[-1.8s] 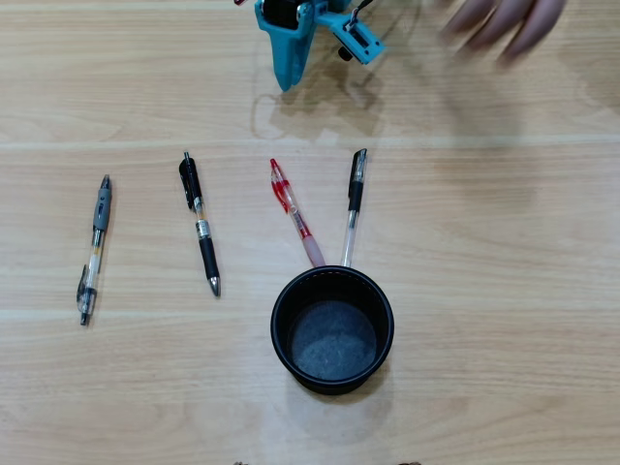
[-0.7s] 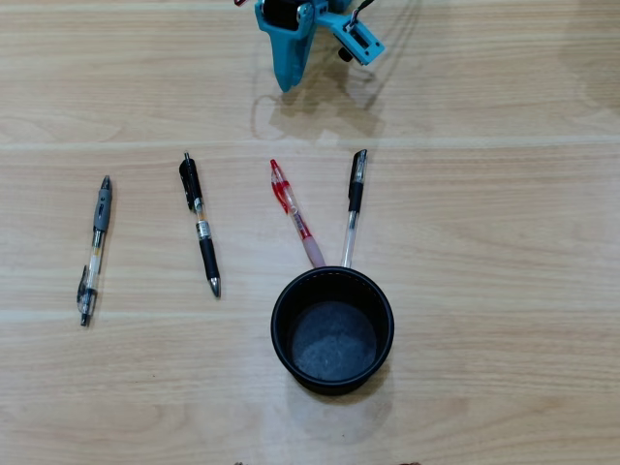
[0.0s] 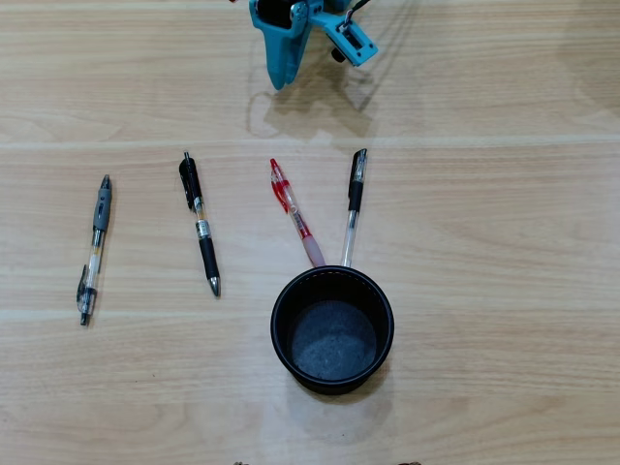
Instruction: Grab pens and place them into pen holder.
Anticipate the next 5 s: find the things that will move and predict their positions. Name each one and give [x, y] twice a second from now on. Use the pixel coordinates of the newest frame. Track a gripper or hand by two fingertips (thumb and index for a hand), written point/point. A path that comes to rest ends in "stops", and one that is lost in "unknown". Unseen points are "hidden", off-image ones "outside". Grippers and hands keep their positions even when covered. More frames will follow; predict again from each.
grey-grip clear pen: [95, 250] [95, 250] [95, 250] [95, 250] [94, 250] [82, 237] [82, 198] [315, 267] [352, 319] [341, 354] [338, 343]
human hand: outside outside outside [557, 174]/[525, 158] [558, 171]/[537, 170] [560, 168]/[549, 182] outside outside outside outside outside
gripper: [292, 89]/[284, 87] [304, 98]/[295, 96] [196, 138]/[183, 113] [113, 264]/[111, 229] [103, 250]/[105, 217] [105, 241]/[106, 236] [75, 182]/[78, 181] [357, 279]/[356, 281] [350, 317]/[350, 317] [340, 352]/[339, 352] [337, 333]/[332, 332]

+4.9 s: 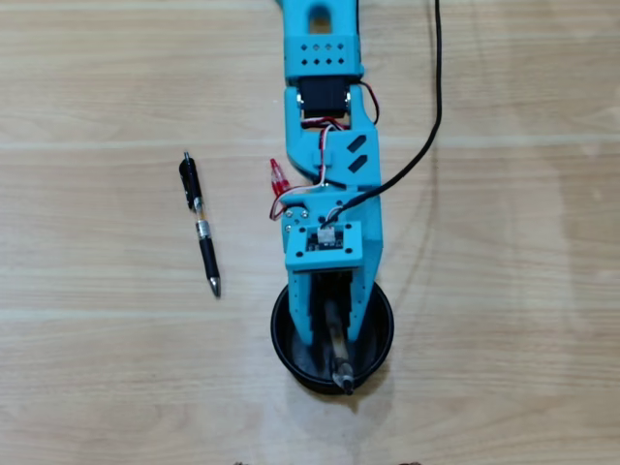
black retractable pen: [201, 224] [201, 224] [201, 224] [201, 224] [191, 209] [179, 192] [305, 161] [305, 161] [310, 160] [318, 159] [316, 173]
clear pen with black cap: hidden hidden [353, 221] [353, 221] [353, 221] [353, 221] [353, 221] [353, 221] [353, 221] [353, 221] [412, 211]
gripper: [341, 348]/[339, 346] [232, 215]/[220, 208] [239, 224]/[218, 216] [230, 210]/[208, 179] [214, 222]/[211, 216] [146, 192]/[146, 192] [255, 209]/[255, 208] [263, 161]/[251, 145] [331, 121]/[316, 105] [339, 168]/[325, 154] [324, 170]/[320, 166]

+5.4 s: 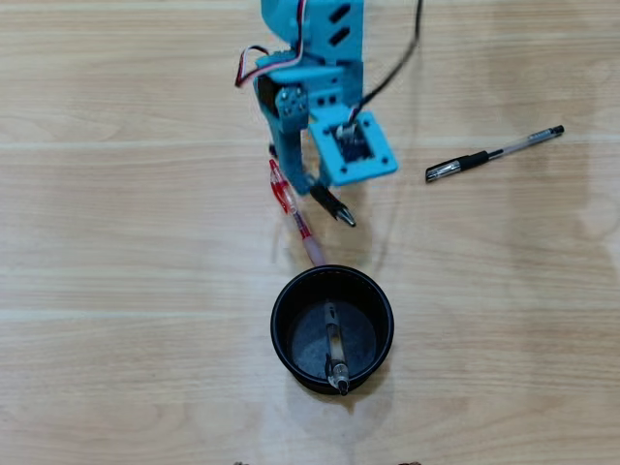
black retractable pen: [312, 186] [376, 280] [372, 293] [369, 306] [365, 319] stops
clear pen with black cap: [495, 154] [495, 154] [495, 154] [495, 154] [495, 154] [495, 154] [496, 156] [499, 162] [493, 157] [480, 164] [429, 212]
gripper: [323, 209]/[318, 206] [376, 287]/[373, 289] [347, 310]/[345, 312] [330, 304]/[326, 308] [563, 182]/[546, 188] [502, 86]/[484, 96] [496, 120]/[481, 131] [494, 120]/[477, 129] [497, 143]/[480, 151] [494, 161]/[489, 162] [399, 238]/[393, 240]

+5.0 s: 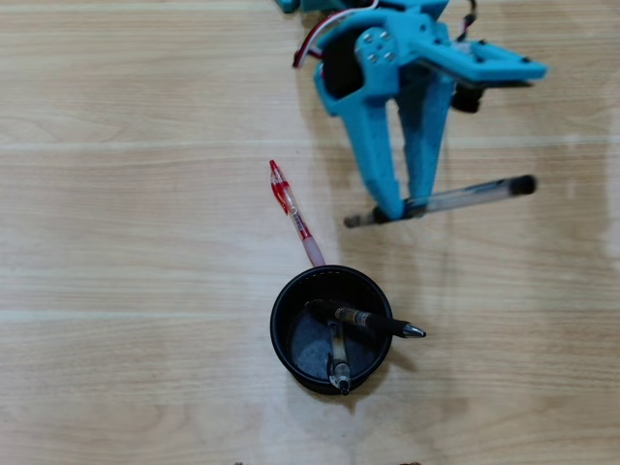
grey-grip clear pen: [337, 347] [337, 347] [340, 347] [345, 346] [348, 346] stops
clear pen with black cap: [438, 202] [357, 294] [336, 326] [327, 348] [324, 358] stops
red pen: [299, 221] [299, 221] [299, 221] [299, 221] [299, 221] [300, 221] [312, 234] [332, 257] [307, 294] [316, 315] [318, 337]
gripper: [411, 226]/[405, 227] [337, 311]/[335, 312] [336, 306]/[330, 313] [332, 260]/[326, 261] [330, 195]/[315, 181] [318, 214]/[304, 199] [304, 221]/[301, 217] [268, 237]/[263, 234] [306, 306]/[304, 309] [324, 323]/[322, 325] [325, 310]/[322, 315]

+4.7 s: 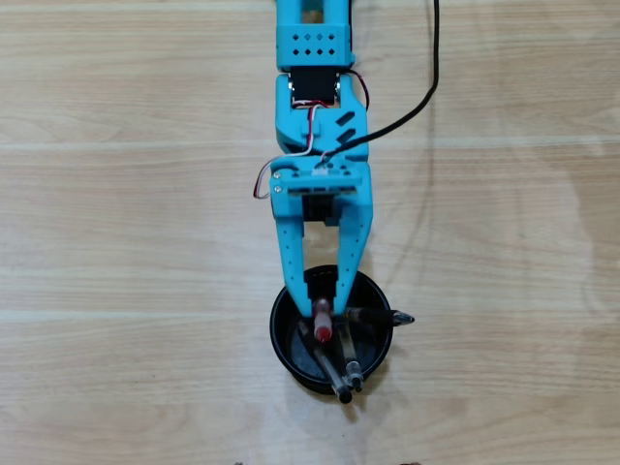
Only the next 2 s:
red pen: [323, 319] [314, 354] stops
gripper: [325, 312]/[322, 317] [351, 277]/[346, 281] [348, 120]/[324, 121] [349, 89]/[306, 94] [350, 89]/[307, 93]

